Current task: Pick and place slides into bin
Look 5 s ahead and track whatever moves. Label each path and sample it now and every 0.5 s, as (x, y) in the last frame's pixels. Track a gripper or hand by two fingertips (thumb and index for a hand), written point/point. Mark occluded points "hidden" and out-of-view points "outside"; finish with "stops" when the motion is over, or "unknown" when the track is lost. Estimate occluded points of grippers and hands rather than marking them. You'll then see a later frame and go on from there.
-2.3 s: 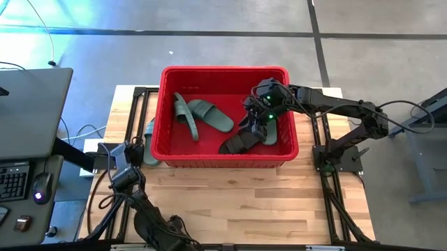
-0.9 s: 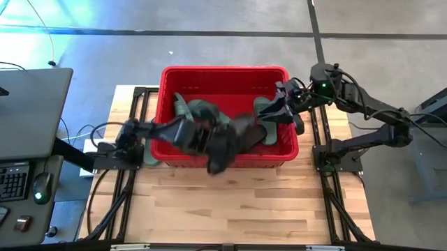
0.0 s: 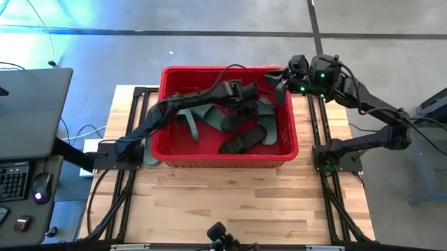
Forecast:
robot's left gripper: (237, 102)/(237, 102) (241, 105)/(241, 111) (241, 99)/(241, 107) (236, 111)/(235, 120) (211, 158)/(210, 166) (180, 213)/(177, 219) (148, 203)/(144, 214) (146, 170)/(143, 180) (152, 165)/(150, 175) (150, 163)/(149, 173) (171, 162)/(172, 173)
robot's right gripper: (263, 77)/(266, 73) (260, 80)/(263, 76) (258, 87)/(260, 83) (256, 120)/(256, 115) (254, 145)/(255, 139) (244, 143)/(245, 137) (235, 135)/(235, 129) (235, 135)/(235, 129) (233, 123)/(235, 118) (233, 119)/(234, 115) (233, 119)/(234, 114)

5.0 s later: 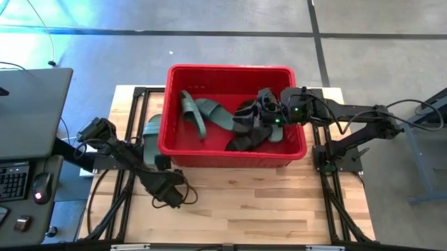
red plastic bin: (232, 116) (234, 116) (237, 117) (239, 117) (239, 117) (239, 117) (240, 118) stops
green slide: (154, 140) (154, 140) (154, 140) (154, 139) (154, 139) (154, 139) (155, 151) (155, 166) (161, 173) (189, 151) (218, 128)
green slide: (193, 114) (197, 113) (201, 113) (205, 113) (205, 113) (205, 113) (205, 114) stops
green slide: (217, 114) (220, 115) (223, 115) (226, 115) (226, 115) (226, 115) (226, 116) stops
black slide: (249, 138) (251, 139) (253, 140) (255, 141) (255, 141) (255, 141) (257, 141) (259, 141) stops
black slide: (246, 117) (249, 118) (251, 119) (254, 119) stops
robot's left gripper: (171, 162)/(172, 173) (170, 161)/(170, 172) (160, 178)/(159, 189) (152, 181)/(152, 192) (142, 162)/(142, 172) (153, 159)/(153, 169) (155, 163)/(155, 164) (161, 178)/(161, 179) (138, 206)/(138, 207) (154, 231)/(154, 232) (195, 163)/(195, 164)
robot's right gripper: (233, 119)/(234, 114) (233, 125)/(234, 121) (234, 132)/(234, 127) (234, 132)/(235, 127) (234, 132)/(235, 127) (234, 127)/(236, 123) (234, 126)/(235, 122) (234, 127)/(236, 122) (236, 129)/(237, 124) (238, 132)/(240, 127) (239, 133)/(240, 128)

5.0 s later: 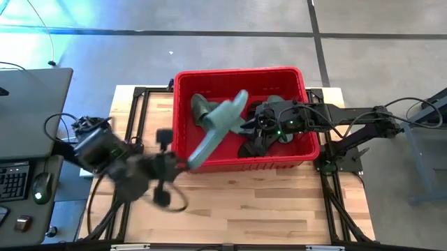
green slide: (218, 128) (228, 126) (226, 136) (225, 139) stops
robot's left gripper: (195, 163)/(195, 164) (208, 148)/(208, 149) (204, 147)/(201, 153) (208, 139)/(204, 150) (203, 122)/(200, 136) (149, 85)/(150, 101) (149, 101)/(150, 116) (153, 116)/(154, 129) (153, 122)/(153, 136) (166, 136)/(165, 149) (173, 143)/(170, 155)
robot's right gripper: (239, 133)/(240, 128) (248, 127)/(251, 123) (251, 127)/(254, 123) (251, 124)/(254, 120) (285, 121)/(286, 116) (311, 127)/(308, 121) (332, 129)/(327, 123) (317, 140)/(312, 135) (314, 146)/(310, 140) (312, 145)/(307, 140) (311, 146)/(306, 141)

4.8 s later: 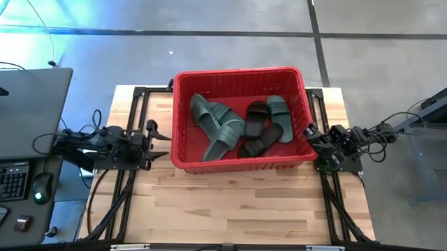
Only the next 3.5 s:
gloved human hand: outside outside outside outside outside (12, 201)/(18, 193) (29, 187)/(34, 179) (29, 189)/(34, 181)
robot's right gripper: (311, 146)/(306, 141) (311, 146)/(306, 141) (310, 146)/(306, 141) (308, 147)/(303, 142) (300, 152)/(296, 147) stops

